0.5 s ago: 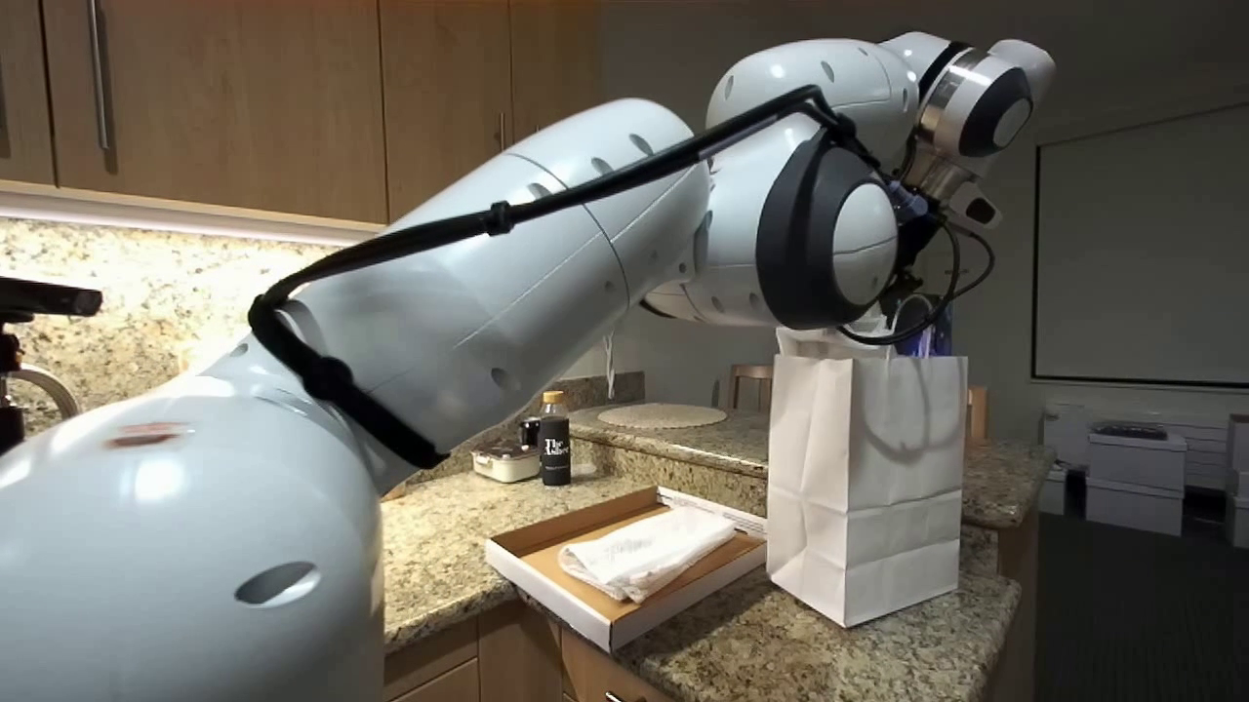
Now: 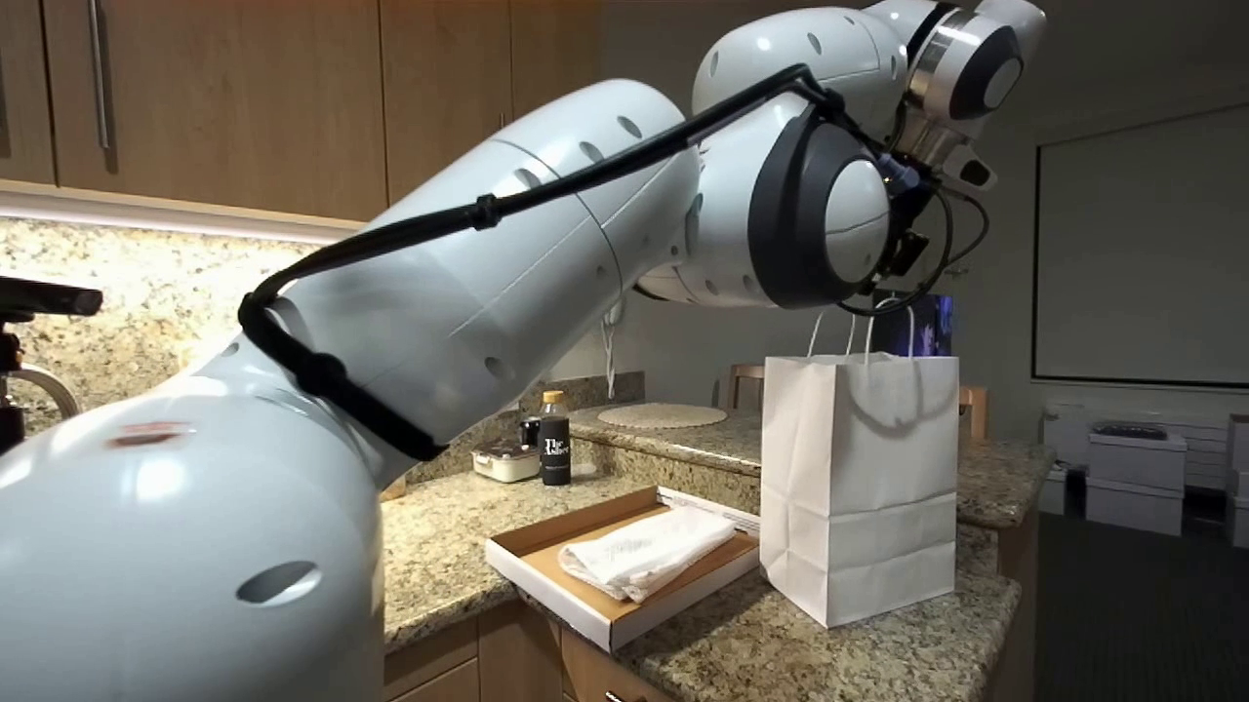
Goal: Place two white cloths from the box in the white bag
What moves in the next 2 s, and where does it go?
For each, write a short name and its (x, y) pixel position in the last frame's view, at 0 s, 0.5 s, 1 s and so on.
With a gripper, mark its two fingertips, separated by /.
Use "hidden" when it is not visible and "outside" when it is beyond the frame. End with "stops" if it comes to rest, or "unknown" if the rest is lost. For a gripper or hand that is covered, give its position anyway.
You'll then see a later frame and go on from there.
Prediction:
gripper: (862, 295)/(831, 271) (860, 255)/(816, 241) (791, 241)/(743, 246) (711, 266)/(663, 270) (685, 292)/(639, 289)

